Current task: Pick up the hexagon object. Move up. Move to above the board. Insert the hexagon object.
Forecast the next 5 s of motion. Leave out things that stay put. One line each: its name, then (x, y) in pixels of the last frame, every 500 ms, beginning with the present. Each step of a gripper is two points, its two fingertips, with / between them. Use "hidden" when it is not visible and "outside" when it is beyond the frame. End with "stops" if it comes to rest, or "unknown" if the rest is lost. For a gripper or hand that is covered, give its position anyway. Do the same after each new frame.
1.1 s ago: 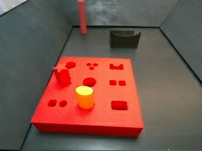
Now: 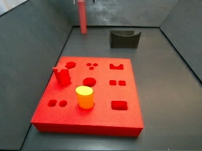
long red hexagonal peg: (82, 17) (82, 17) (82, 17) (82, 17) (82, 17) (82, 17) (82, 14) (82, 8) (83, 4) (84, 3) (86, 4)
gripper: (94, 3)/(76, 4) (92, 4)/(76, 6) (91, 7)/(74, 8) (90, 10)/(74, 11) (85, 10)/(78, 11) (86, 10)/(79, 11) (86, 7)/(78, 7) outside outside outside outside

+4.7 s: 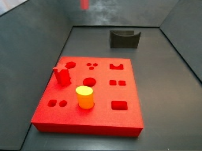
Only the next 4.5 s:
long red hexagonal peg: (85, 3) (87, 5) (90, 7) (94, 9) (81, 18) (72, 30) (67, 36) (65, 38) (65, 40) (67, 44)
gripper: outside outside outside outside outside (75, 19)/(60, 19) (75, 27)/(60, 26) (71, 27)/(57, 27) (72, 30)/(58, 30) (74, 37)/(60, 37)

